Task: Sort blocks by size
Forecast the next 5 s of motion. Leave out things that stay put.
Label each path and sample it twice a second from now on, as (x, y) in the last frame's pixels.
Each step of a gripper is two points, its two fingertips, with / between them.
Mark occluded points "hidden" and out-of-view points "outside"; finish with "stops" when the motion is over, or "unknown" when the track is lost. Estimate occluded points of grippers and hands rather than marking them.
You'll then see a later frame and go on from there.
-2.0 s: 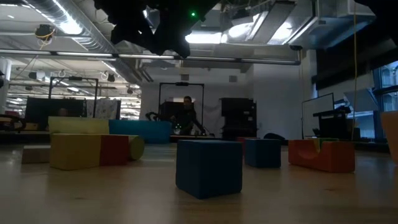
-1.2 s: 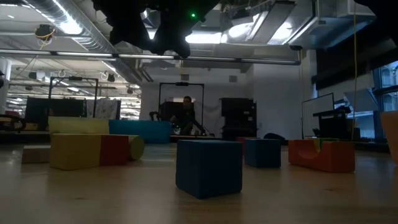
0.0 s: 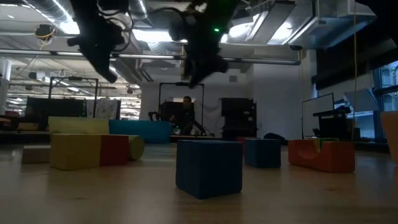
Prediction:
small red block: (248, 147) (248, 147) (248, 147) (248, 147) (254, 134) hidden hidden hidden hidden hidden hidden
robot's left gripper: (100, 73)/(105, 73) (90, 86)/(96, 88) (93, 99)/(99, 102) (97, 99)/(102, 103) (127, 91)/(131, 91) (161, 76)/(164, 75) (166, 69)/(168, 67) (172, 62)/(171, 59) (190, 94)/(186, 91) (178, 76)/(175, 72) (139, 59)/(135, 55)
robot's right gripper: (191, 83)/(186, 73) (247, 101)/(232, 104) (251, 128)/(237, 129) (256, 147)/(243, 145) (260, 142)/(253, 141) (342, 60)/(330, 69) outside outside outside (278, 56)/(270, 60) (267, 112)/(253, 109)

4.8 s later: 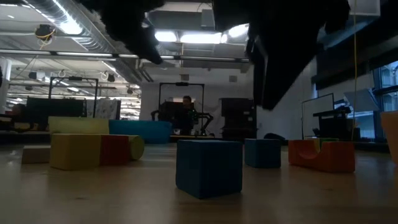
robot's left gripper: (158, 62)/(154, 58) (114, 57)/(110, 52) (101, 52)/(97, 47) (102, 60)/(99, 56) (105, 62)/(103, 58) (105, 63)/(103, 58) (105, 63)/(103, 59) (105, 64)/(102, 60) (107, 64)/(106, 61) (101, 56)/(99, 53) (96, 57)/(94, 54)
robot's right gripper: (264, 102)/(257, 100) (263, 136)/(248, 128) (258, 150)/(251, 147) (306, 94)/(293, 99) outside outside outside (269, 71)/(283, 76) (268, 74)/(282, 78) (295, 102)/(310, 101) (299, 139)/(316, 136)

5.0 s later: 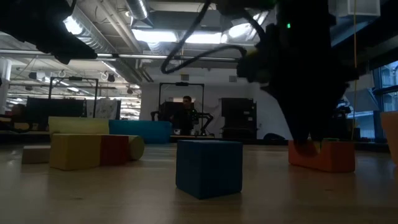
orange arch block: (322, 156) (321, 155) (340, 124) (379, 68) (391, 55) hidden hidden hidden hidden hidden hidden
robot's left gripper: (96, 57)/(94, 54) (95, 58)/(93, 55) (95, 58)/(93, 56) (95, 57)/(93, 53) (106, 38)/(102, 32) (127, 23)/(124, 16) outside (14, 38)/(4, 26) outside outside outside
robot's right gripper: (299, 139)/(316, 136) (295, 166)/(312, 164) (328, 139)/(334, 138) (378, 48)/(372, 56) outside outside outside outside outside/(367, 83) (381, 97)/(351, 84) (371, 100)/(343, 88)

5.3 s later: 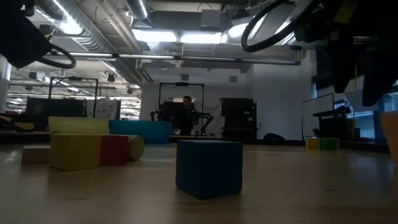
yellow arch block: hidden hidden hidden hidden hidden hidden hidden (75, 73) (101, 73) hidden hidden
robot's left gripper: outside outside outside outside outside outside outside (101, 83)/(107, 76) (102, 79)/(108, 80) (91, 100)/(99, 105) (98, 107)/(106, 110)
robot's right gripper: (371, 100)/(342, 88) (366, 102)/(339, 90) (366, 102)/(338, 90) (363, 103)/(336, 91) (361, 103)/(335, 92) (361, 104)/(335, 92) (356, 105)/(328, 94) (328, 100)/(288, 93) (300, 85)/(263, 82) (290, 67)/(252, 73) outside/(229, 40)

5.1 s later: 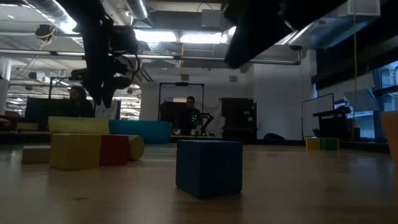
blue cube: (209, 168) (209, 168) (206, 167) (290, 87) hidden hidden hidden hidden hidden hidden hidden
robot's left gripper: (100, 105)/(108, 108) (110, 93)/(118, 94) (123, 88)/(129, 88) (128, 86)/(133, 85) (130, 82)/(133, 81) (121, 76)/(118, 70) (94, 64)/(85, 52) (49, 91)/(27, 81) (56, 134)/(40, 133) (67, 141)/(55, 142) (65, 142)/(59, 141)
robot's right gripper: (267, 9)/(220, 53) (205, 115)/(180, 115) (198, 170)/(184, 158) (275, 94)/(255, 101) outside outside outside outside outside stops

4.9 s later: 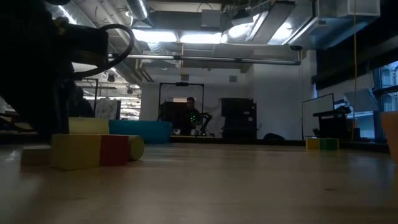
flat natural wood block: (42, 155) (41, 155) (46, 146) (75, 108) hidden hidden hidden hidden hidden hidden hidden
robot's left gripper: (65, 142)/(58, 142) (64, 153)/(56, 154) (53, 153)/(44, 156) (103, 96)/(101, 95) (138, 81)/(142, 83) (136, 108)/(140, 111) (131, 116)/(138, 120) (159, 86)/(163, 82) (143, 78)/(132, 67) (126, 94)/(105, 85) (118, 136)/(95, 134)
robot's right gripper: outside outside outside outside/(385, 73) (308, 91)/(290, 86) (189, 68)/(196, 73) (136, 65)/(152, 72) (215, 79)/(218, 75) (247, 60)/(247, 55) (265, 63)/(267, 58) (288, 68)/(292, 66)

